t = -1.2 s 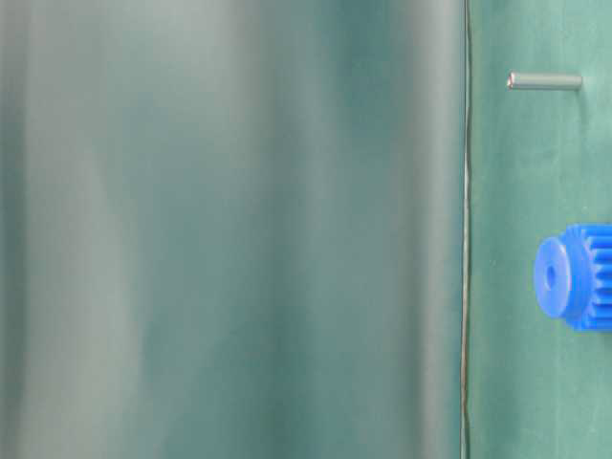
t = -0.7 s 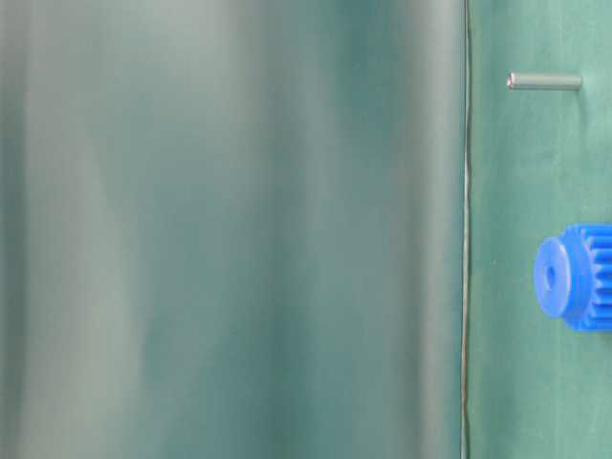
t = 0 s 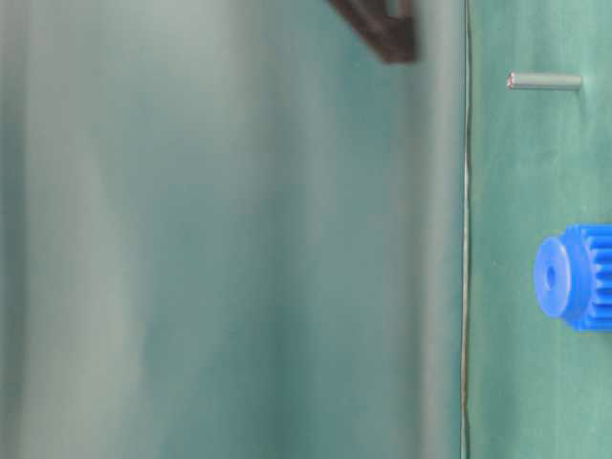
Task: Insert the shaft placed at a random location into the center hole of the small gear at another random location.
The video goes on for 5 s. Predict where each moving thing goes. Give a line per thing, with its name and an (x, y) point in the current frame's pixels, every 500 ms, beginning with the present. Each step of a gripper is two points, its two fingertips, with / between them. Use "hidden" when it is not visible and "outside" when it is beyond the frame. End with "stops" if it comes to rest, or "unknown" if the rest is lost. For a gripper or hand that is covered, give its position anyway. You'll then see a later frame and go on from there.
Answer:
silver metal shaft: (545, 81) (545, 81) (545, 81) (512, 81) (482, 81) (469, 80) (479, 160) (493, 247) (500, 275) (507, 277) (517, 277)
black robot gripper: (409, 59)/(390, 59) (518, 90)/(488, 82) (516, 91)/(505, 87) (481, 90)/(473, 86) (450, 89)/(444, 85) (436, 89)/(431, 85) (444, 169)/(439, 165) (455, 258)/(451, 253) (460, 287)/(456, 282) (467, 289)/(462, 285) (477, 291)/(472, 286)

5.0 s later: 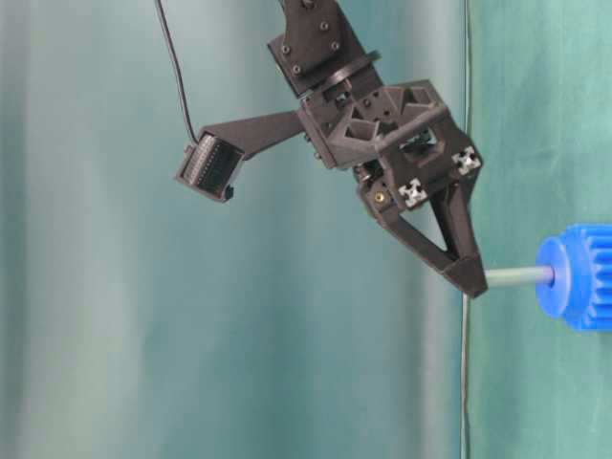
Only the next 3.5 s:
silver metal shaft: (517, 277) (508, 284) (512, 285) (513, 286) (513, 284) (533, 276) (558, 277) (567, 282)
black robot gripper: (477, 291)/(472, 286) (468, 298)/(463, 294) (473, 301)/(469, 297) (475, 304)/(470, 299) (475, 300)/(470, 295) (496, 289)/(490, 284) (523, 290)/(516, 285) (531, 297)/(524, 292)

